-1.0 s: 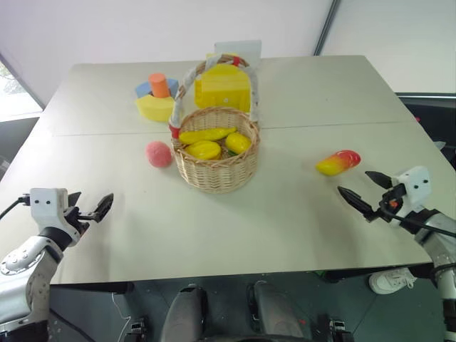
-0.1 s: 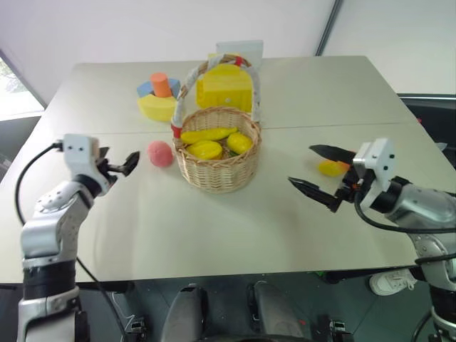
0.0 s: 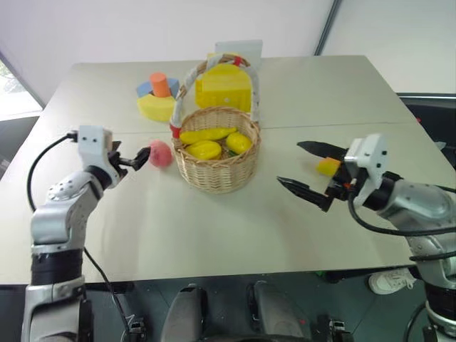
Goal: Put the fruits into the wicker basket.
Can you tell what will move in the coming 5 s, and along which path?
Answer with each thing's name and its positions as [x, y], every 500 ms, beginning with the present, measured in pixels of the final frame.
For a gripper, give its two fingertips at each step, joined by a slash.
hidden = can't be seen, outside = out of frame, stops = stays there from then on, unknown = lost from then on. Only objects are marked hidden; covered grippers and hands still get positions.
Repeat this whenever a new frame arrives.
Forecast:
pink peach: [160, 154] [161, 153] [147, 150] [157, 141] [232, 141] [241, 156] [236, 156] [234, 155] [230, 154] stops
red and yellow mango: [338, 162] hidden [338, 162] [341, 163] [345, 165] [341, 164] [335, 160] [318, 149] [281, 135] [247, 135] [214, 135]
wicker basket: [215, 135] [215, 135] [215, 135] [218, 135] [223, 135] [220, 135] [214, 135] [212, 133] [210, 130] stops
left gripper: [150, 147]/[121, 141] [169, 152]/[145, 143] [159, 149]/[138, 142] [172, 140]/[146, 129] [244, 133]/[218, 113] [257, 151]/[233, 126] [260, 184]/[242, 154] [234, 179]/[215, 151] [198, 169]/[177, 145] [194, 172]/[172, 149] [190, 176]/[167, 153]
right gripper: [276, 177]/[296, 143] [258, 186]/[275, 149] [250, 190]/[267, 153] [251, 184]/[267, 147] [274, 173]/[293, 141] [320, 171]/[339, 143] [337, 175]/[344, 149] [319, 160]/[324, 140] [287, 145]/[297, 121] [263, 138]/[279, 111] [239, 132]/[262, 101]

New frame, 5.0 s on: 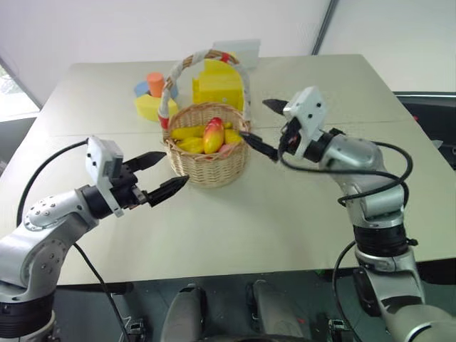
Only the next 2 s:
pink peach: [229, 153] [229, 153] [244, 144] hidden hidden
red and yellow mango: [214, 135] [214, 135] [229, 125] [353, 114] [360, 123]
wicker basket: [207, 130] [207, 130] [226, 116] [358, 104] [363, 114]
left gripper: [190, 176]/[167, 153] [197, 175]/[175, 153] [201, 176]/[178, 154] [211, 169]/[190, 147] [199, 170]/[176, 152]
right gripper: [239, 132]/[262, 101] [242, 112]/[255, 102] [265, 96]/[273, 94] [389, 114]/[403, 100] [395, 111]/[413, 114]

